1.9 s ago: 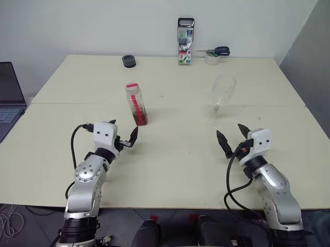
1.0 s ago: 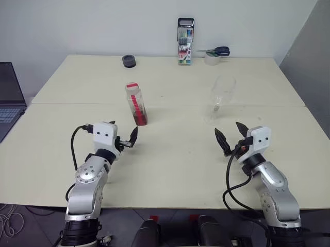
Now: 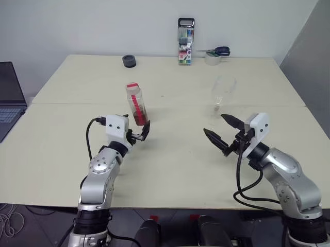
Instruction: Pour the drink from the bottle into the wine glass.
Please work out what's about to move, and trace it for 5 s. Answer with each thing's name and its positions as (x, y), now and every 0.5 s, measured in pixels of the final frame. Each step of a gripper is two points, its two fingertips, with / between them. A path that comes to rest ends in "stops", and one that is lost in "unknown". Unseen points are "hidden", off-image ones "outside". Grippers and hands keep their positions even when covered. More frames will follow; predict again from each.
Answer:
clear bottle with red stripe: (137, 106) (137, 106) (137, 106) (137, 106) (136, 106) (145, 110) (173, 121) (192, 133) (197, 134) (196, 135) (194, 133)
bottle cap with red stripe: (133, 87) (133, 87) (133, 87) (132, 87) (133, 88) (142, 92) (174, 103) (196, 117) (202, 118) (201, 120) (199, 117)
left gripper: (128, 114)/(150, 120) (124, 107)/(146, 109) (123, 102)/(146, 103) (124, 98)/(145, 99) (126, 96)/(143, 97) (136, 98)/(152, 100) (172, 106)/(183, 115) (197, 118)/(203, 133) (200, 120)/(207, 135) (200, 121)/(208, 137) (198, 119)/(206, 134)
right gripper: (204, 129)/(221, 115) (194, 142)/(207, 123) (191, 136)/(204, 116) (189, 128)/(201, 109) (189, 125)/(202, 107) (192, 127)/(205, 108) (196, 127)/(211, 108) (194, 120)/(212, 103) (184, 120)/(202, 103) (188, 122)/(195, 110) (192, 122)/(198, 101)

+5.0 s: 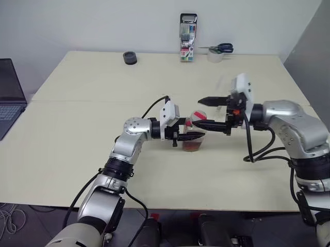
clear bottle with red stripe: (194, 133) (196, 127) (196, 124) (195, 124) (194, 124) (197, 124) (197, 125) (195, 127) (192, 129) stops
bottle cap with red stripe: (199, 117) (199, 110) (200, 107) (199, 108) (197, 108) (200, 108) (201, 109) (199, 112) (196, 115) (195, 114) (195, 112)
left gripper: (198, 119)/(206, 134) (198, 113)/(206, 127) (197, 111)/(206, 124) (197, 111)/(206, 124) (195, 111)/(204, 124) (198, 111)/(206, 125) (199, 112)/(207, 125) (197, 114)/(205, 128) (196, 117)/(203, 131) stops
right gripper: (192, 122)/(198, 101) (189, 112)/(207, 97) (188, 106)/(204, 97) (191, 112)/(201, 101) (197, 128)/(204, 106) (191, 113)/(213, 98) (188, 109)/(212, 99) (186, 112)/(205, 103) (184, 115)/(197, 106) (185, 126)/(194, 107) (185, 117)/(198, 99)

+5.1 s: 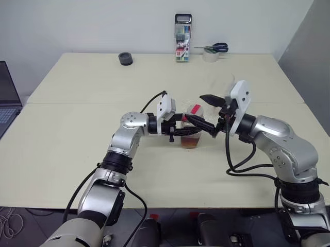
right gripper: (185, 115)/(200, 97) (189, 115)/(204, 97) (193, 116)/(208, 97) (187, 116)/(203, 96) (185, 114)/(202, 94) (188, 114)/(204, 95) (190, 116)/(206, 97) (188, 118)/(204, 99) (186, 120)/(201, 102) (183, 117)/(198, 99) (187, 111)/(195, 99)

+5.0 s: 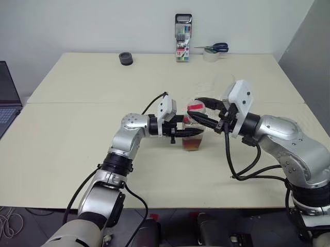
clear bottle with red stripe: (193, 130) (174, 122) (151, 111) (127, 100) (106, 100) (98, 101) (96, 101) stops
bottle cap with red stripe: (196, 108) (208, 116) (218, 132) (229, 148) hidden hidden hidden hidden hidden hidden (226, 147)
left gripper: (196, 117)/(204, 131) (175, 109)/(185, 121) (148, 99)/(160, 107) (121, 90)/(136, 94) (98, 89)/(117, 92) (90, 90)/(114, 93) (90, 100)/(114, 102) (87, 113)/(110, 115) (101, 118)/(121, 125) (126, 119)/(141, 131) (147, 119)/(158, 137)
right gripper: (187, 111)/(195, 99) (197, 121)/(207, 108) (207, 137)/(219, 126) (217, 153)/(230, 143) (199, 143)/(213, 127) (173, 132)/(187, 114) (166, 131)/(179, 114) (174, 139)/(188, 122) (185, 133)/(200, 120) (195, 119)/(213, 111) (204, 107)/(221, 104)

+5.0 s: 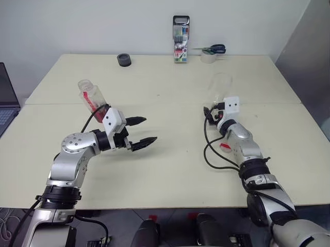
clear wine glass: (218, 96) (196, 95) (160, 100) (154, 110) (153, 111) (153, 111) (156, 111) stops
left gripper: (147, 119)/(158, 137) (137, 122)/(148, 140) (122, 124)/(135, 140) (119, 119)/(134, 135) (121, 108)/(136, 126) (121, 104)/(138, 121) (107, 122)/(129, 131) (93, 115)/(115, 121) (86, 108)/(108, 113) (86, 101)/(108, 105) (88, 95)/(105, 98)
right gripper: (204, 107)/(221, 104) (188, 107)/(195, 105) (153, 114)/(160, 111) (148, 123)/(157, 117) (143, 128)/(160, 114) (161, 134)/(174, 121) (172, 150)/(181, 130) (168, 143)/(180, 122) (166, 137)/(178, 115) stops

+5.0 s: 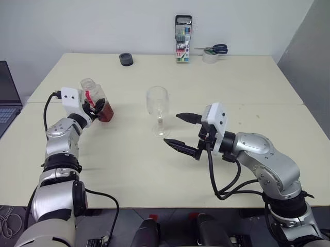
clear bottle with red stripe: (97, 101) (112, 89) (126, 78) (133, 72) (133, 72) (134, 68) (134, 65) (132, 64) (131, 62) stops
left gripper: (88, 95)/(105, 98) (109, 88)/(118, 83) (131, 80)/(132, 69) (139, 78)/(138, 63) (138, 79)/(139, 64) (138, 75)/(140, 60) (137, 73)/(139, 57) (136, 71)/(138, 56) (136, 70)/(138, 55) stops
right gripper: (163, 139)/(176, 115) (166, 129)/(180, 107) (169, 118)/(185, 99) (170, 115)/(187, 97) (170, 115)/(187, 97) (169, 116)/(186, 98) (168, 118)/(184, 99) (168, 121)/(185, 102) (170, 124)/(187, 105) (163, 128)/(180, 108) (163, 128)/(180, 109)

